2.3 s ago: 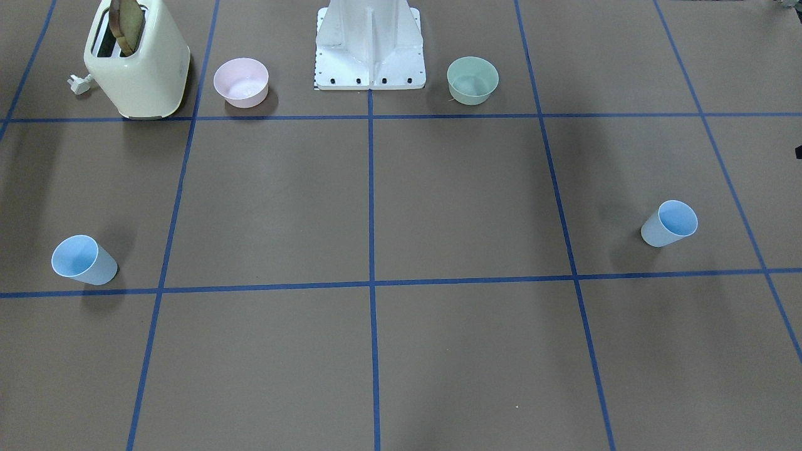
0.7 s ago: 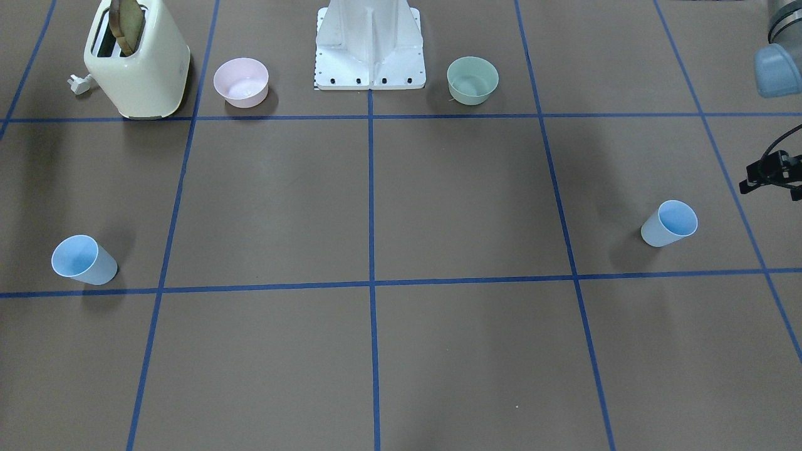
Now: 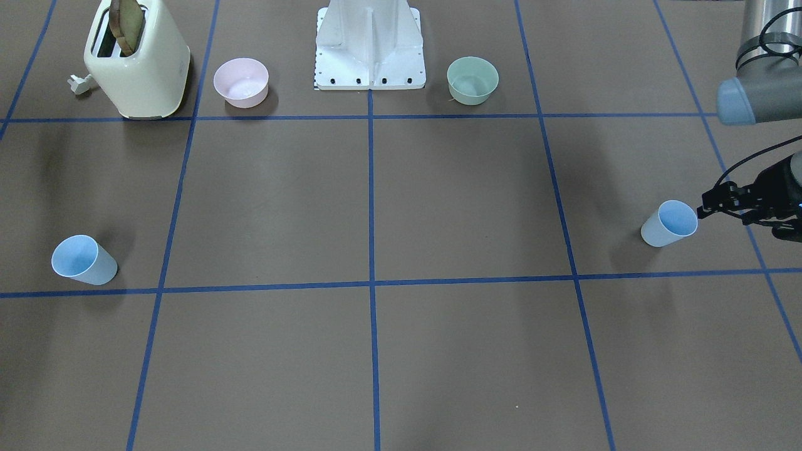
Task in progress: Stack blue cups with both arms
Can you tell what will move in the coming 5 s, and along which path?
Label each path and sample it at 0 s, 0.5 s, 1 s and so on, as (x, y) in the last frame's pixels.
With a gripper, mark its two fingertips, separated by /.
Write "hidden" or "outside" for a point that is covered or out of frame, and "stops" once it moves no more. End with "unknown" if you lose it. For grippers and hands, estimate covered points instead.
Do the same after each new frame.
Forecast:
light blue cup: (669, 223) (669, 223) (668, 223) (663, 222) (659, 221) (639, 220) (586, 219) (501, 217) (450, 211) (418, 205) (387, 198)
robot's left gripper: (741, 221)/(699, 214) (726, 230)/(686, 223) (718, 228)/(683, 223) (703, 224)/(675, 219) (688, 223)/(677, 221) (664, 220)/(663, 220) (608, 218)/(607, 218) (517, 212)/(516, 212) (457, 205)/(456, 205) (424, 193)/(423, 193) (403, 192)/(402, 192)
robot's right gripper: outside (6, 194)/outside (18, 208)/outside (34, 218)/outside (44, 228)/outside (50, 240)/(3, 256) (53, 247)/(6, 261) (56, 249)/(10, 264) (61, 252)/(16, 267) (73, 258)/(32, 272) (73, 265)/(45, 274)

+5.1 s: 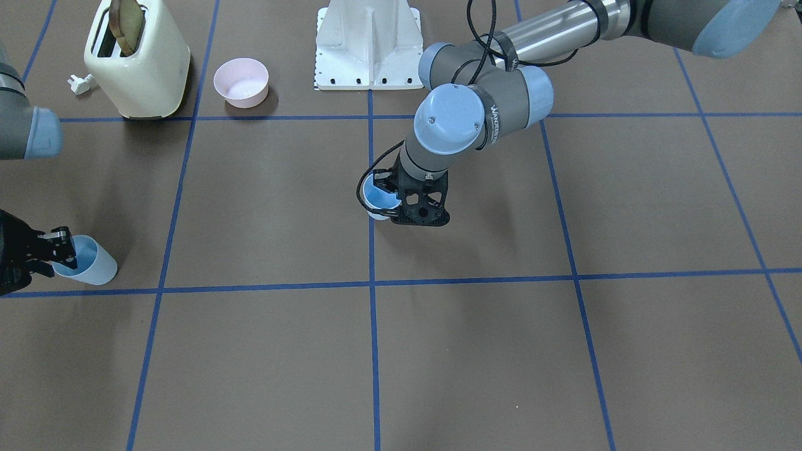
light blue cup: (84, 259) (85, 260) (87, 261) (93, 264) (123, 252) (167, 234) (253, 200) (315, 184) (374, 171) (376, 173) (376, 181)
robot's left gripper: (401, 194)/(400, 193) (398, 195)/(397, 195) (395, 194)/(394, 194) (397, 195)/(385, 193) (418, 198)/(376, 193) (454, 207)/(410, 200) (523, 223)/(478, 213) (592, 232)/(547, 215) (610, 232)/(565, 215) stops
robot's right gripper: (72, 266)/(48, 274) (69, 269)/(58, 272) (66, 273)/(63, 274) (72, 275)/(69, 277) (86, 275)/(83, 276) (145, 248)/(142, 249) (237, 214)/(233, 214) (322, 189)/(319, 190) (356, 182)/(353, 182) stops

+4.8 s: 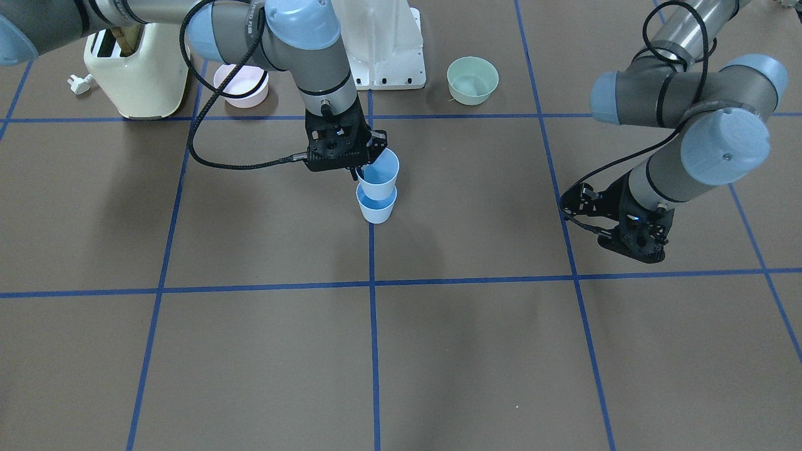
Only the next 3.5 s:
light blue cup: (377, 174) (375, 192) stops
robot's left gripper: (612, 232)/(567, 215) (612, 232)/(567, 215) (621, 234)/(576, 218) (690, 241)/(642, 225) (800, 227)/(745, 210) outside outside outside
robot's right gripper: (360, 184)/(357, 184) (361, 186)/(356, 187) (363, 192)/(318, 197) (265, 228)/(209, 232) (65, 258)/outside outside outside outside

